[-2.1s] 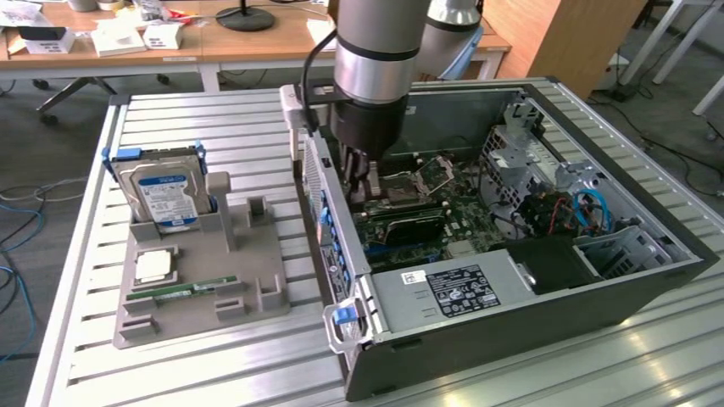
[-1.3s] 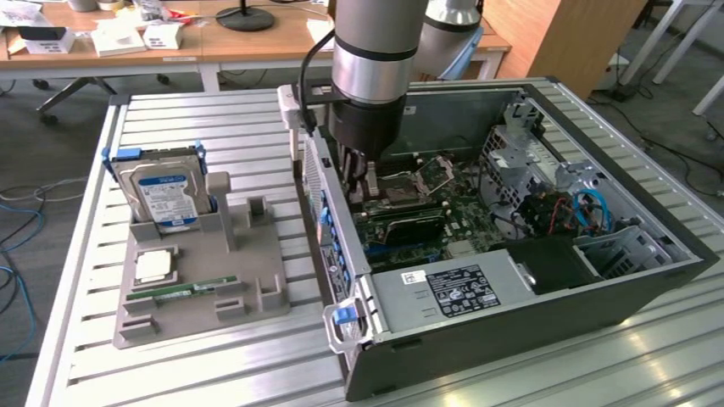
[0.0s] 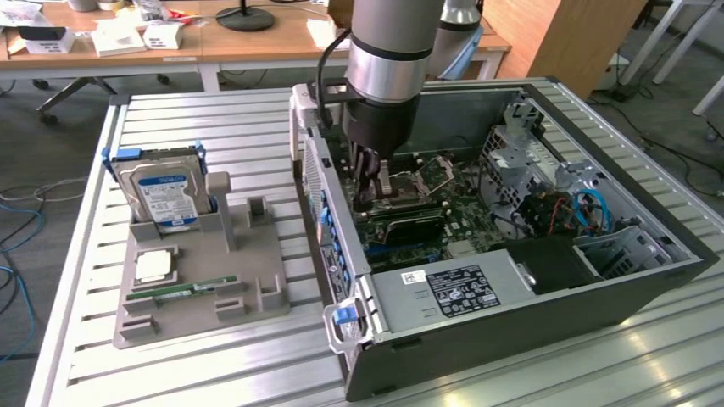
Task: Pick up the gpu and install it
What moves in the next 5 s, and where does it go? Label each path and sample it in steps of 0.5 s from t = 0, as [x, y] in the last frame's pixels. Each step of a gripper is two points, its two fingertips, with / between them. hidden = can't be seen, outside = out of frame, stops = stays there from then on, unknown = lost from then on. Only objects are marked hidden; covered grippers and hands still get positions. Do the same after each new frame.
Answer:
gripper: [361, 210]/[361, 211] [368, 209]/[368, 210] [376, 208]/[377, 208] [385, 207]/[385, 207] [392, 206]/[392, 206] [399, 205]/[399, 205] [406, 203]/[406, 204] stops

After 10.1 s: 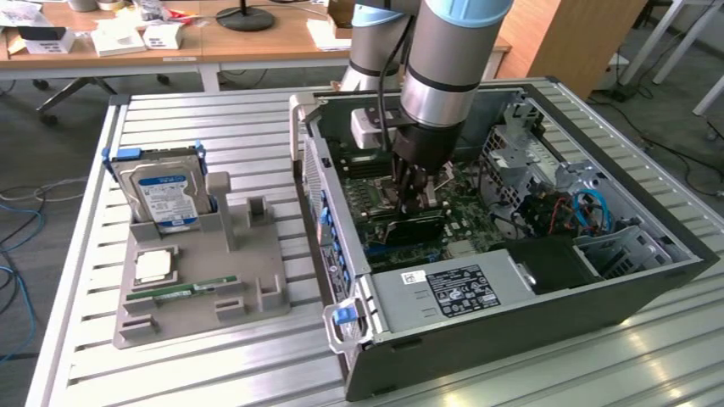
gripper: [401, 219]/[401, 219] [401, 219]/[401, 219] [399, 220]/[399, 220] [398, 220]/[398, 220] [398, 220]/[398, 220] [398, 220]/[398, 220] [399, 215]/[399, 215] [401, 209]/[401, 210] [403, 202]/[403, 202] stops

